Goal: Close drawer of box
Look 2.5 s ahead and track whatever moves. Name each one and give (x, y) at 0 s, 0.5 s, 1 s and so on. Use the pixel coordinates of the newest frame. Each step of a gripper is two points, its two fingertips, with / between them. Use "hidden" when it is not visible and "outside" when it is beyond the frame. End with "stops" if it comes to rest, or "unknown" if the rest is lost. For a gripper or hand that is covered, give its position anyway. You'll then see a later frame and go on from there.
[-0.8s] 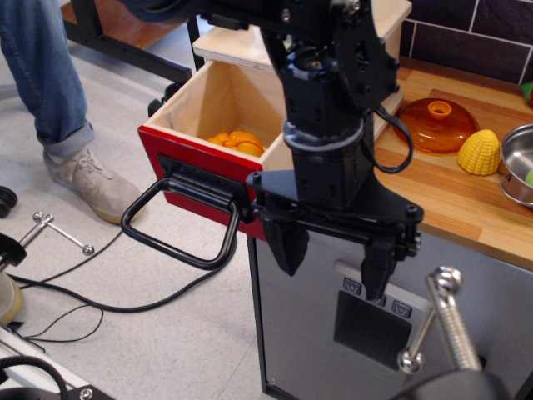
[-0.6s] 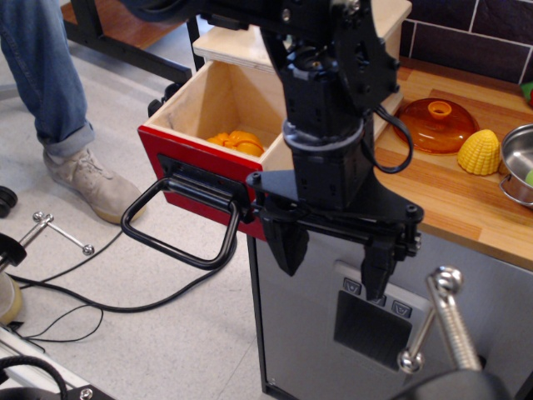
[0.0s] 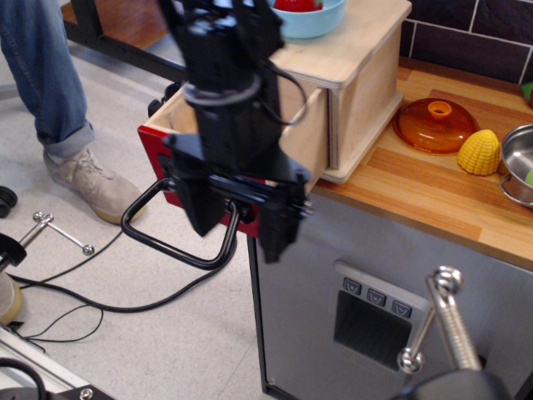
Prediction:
red-fronted wooden drawer with black handle: (232, 153) (232, 153) (238, 148) (254, 136) (270, 123) (283, 113)
black robot gripper: (202, 234)/(272, 262) (174, 202)/(234, 226) (170, 176)/(224, 196) (201, 157)/(257, 175) (233, 138)/(290, 154) (258, 123)/(316, 138)

